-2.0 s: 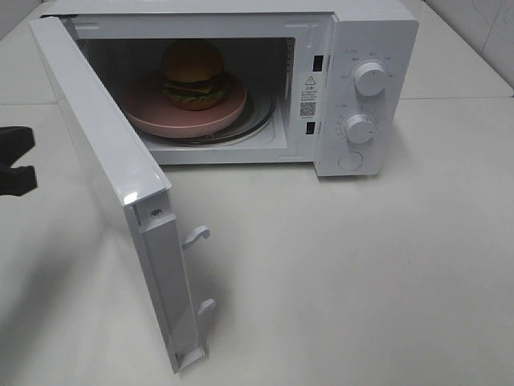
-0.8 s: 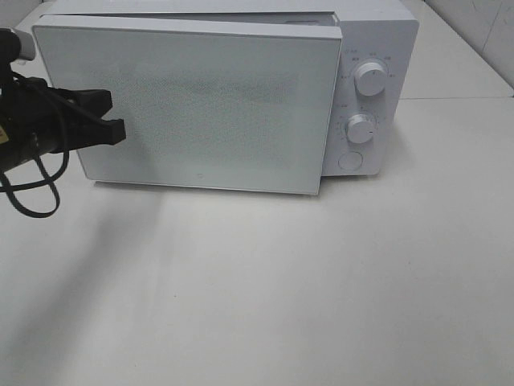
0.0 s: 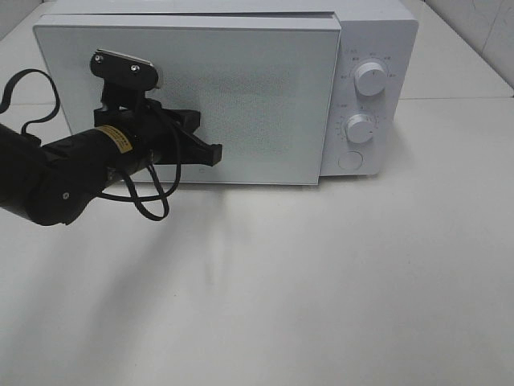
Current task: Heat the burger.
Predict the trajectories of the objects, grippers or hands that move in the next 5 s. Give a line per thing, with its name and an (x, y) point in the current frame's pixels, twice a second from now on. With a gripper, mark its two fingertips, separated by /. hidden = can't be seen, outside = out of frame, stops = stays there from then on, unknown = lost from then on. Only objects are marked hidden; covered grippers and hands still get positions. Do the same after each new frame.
left gripper: (195, 115)/(198, 120) (221, 99)/(224, 103) (234, 83)/(237, 88) (219, 59)/(225, 64) (169, 119)/(174, 125) outside outside outside outside outside outside

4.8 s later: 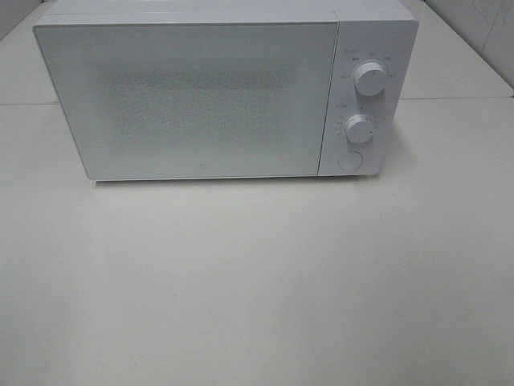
right gripper: outside outside outside outside outside outside (439, 79)/(496, 86) (387, 125)/(446, 129) (363, 146)/(420, 148) (339, 137)/(393, 139) (329, 135)/(380, 137)

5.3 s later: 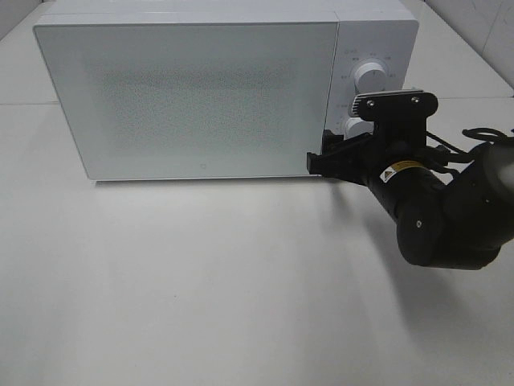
right gripper: (327, 136)/(377, 138) (327, 135)/(377, 137) (327, 134)/(376, 135) (333, 129)/(377, 130) (345, 128)/(373, 129) (345, 124)/(373, 133) (359, 115)/(357, 143) (360, 115)/(357, 143) (360, 115)/(357, 143) (358, 114)/(352, 149) (352, 113)/(344, 161)

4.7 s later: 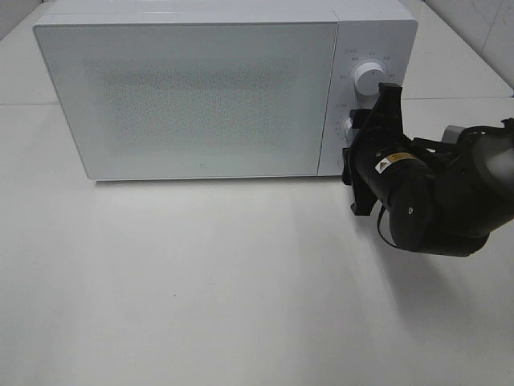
right gripper: (357, 114)/(350, 153) (349, 112)/(340, 167) (364, 102)/(353, 160) (372, 103)/(362, 146) (367, 110)/(360, 126) (419, 154)/(416, 163) outside outside outside outside outside

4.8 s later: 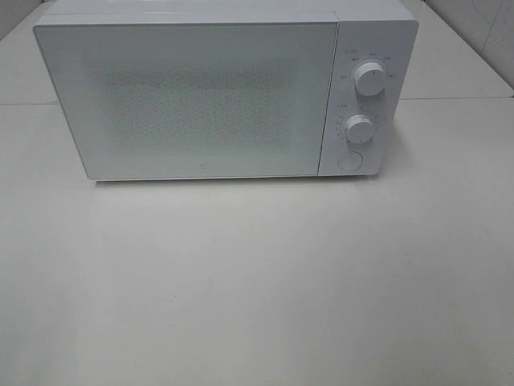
right gripper: outside outside outside outside (492, 69)/(499, 68) (468, 95)/(475, 94) (430, 137)/(435, 138) (418, 140)/(417, 145) (415, 152)/(413, 158) (391, 159)/(390, 164) (368, 165)/(367, 170)

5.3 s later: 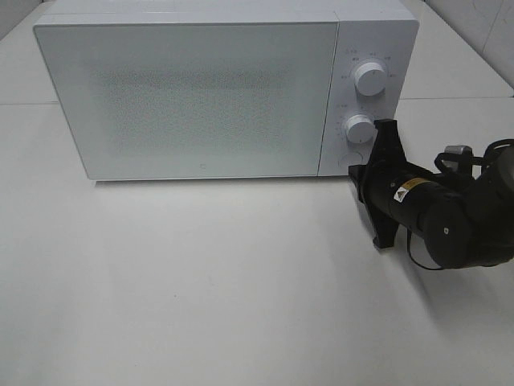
white microwave door: (193, 101) (193, 101) (192, 104) (188, 119) (183, 134) (144, 163) (113, 186) stops
right gripper: (353, 168)/(352, 173) (348, 163)/(347, 168) (344, 158)/(343, 163) (343, 158)/(342, 163) (343, 158)/(342, 162) (343, 158)/(343, 162) (346, 160)/(346, 164) (359, 169)/(359, 174) (373, 179)/(372, 184) (392, 192)/(391, 196) (394, 219)/(398, 222)

